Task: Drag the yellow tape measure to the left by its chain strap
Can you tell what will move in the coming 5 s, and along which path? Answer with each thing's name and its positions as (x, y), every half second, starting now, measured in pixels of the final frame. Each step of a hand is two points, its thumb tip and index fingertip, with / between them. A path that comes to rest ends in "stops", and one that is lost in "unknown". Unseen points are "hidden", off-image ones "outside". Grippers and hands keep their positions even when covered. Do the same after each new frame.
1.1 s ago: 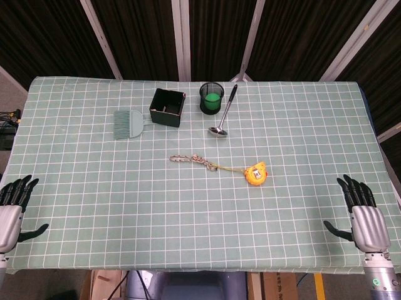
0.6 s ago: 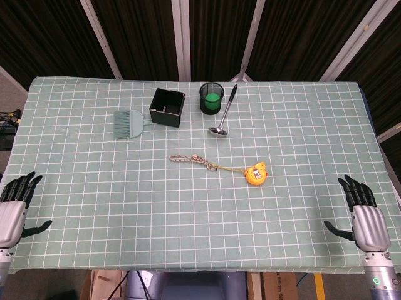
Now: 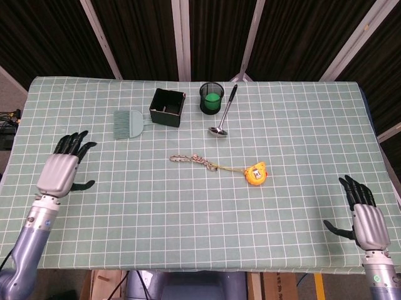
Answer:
left robot hand: (95, 181)/(96, 144) (138, 165)/(141, 146) (160, 161)/(162, 151) (167, 161)/(169, 154) (173, 163)/(174, 156) (176, 163)/(178, 158) stops

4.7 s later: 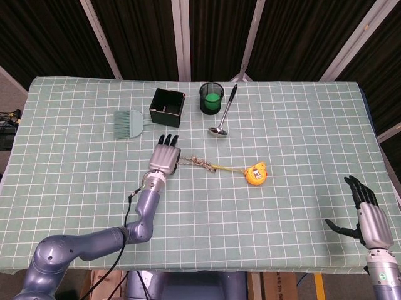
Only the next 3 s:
yellow tape measure with chain strap: (256, 174) (256, 174) (243, 172) (226, 171) (186, 170) (147, 172) (130, 174)
left robot hand: (177, 163)/(178, 159) (176, 161)/(177, 158) (163, 155)/(164, 152) (146, 150)/(147, 146) (101, 152)/(102, 149) (56, 158)/(57, 154) (36, 174)/(33, 152)

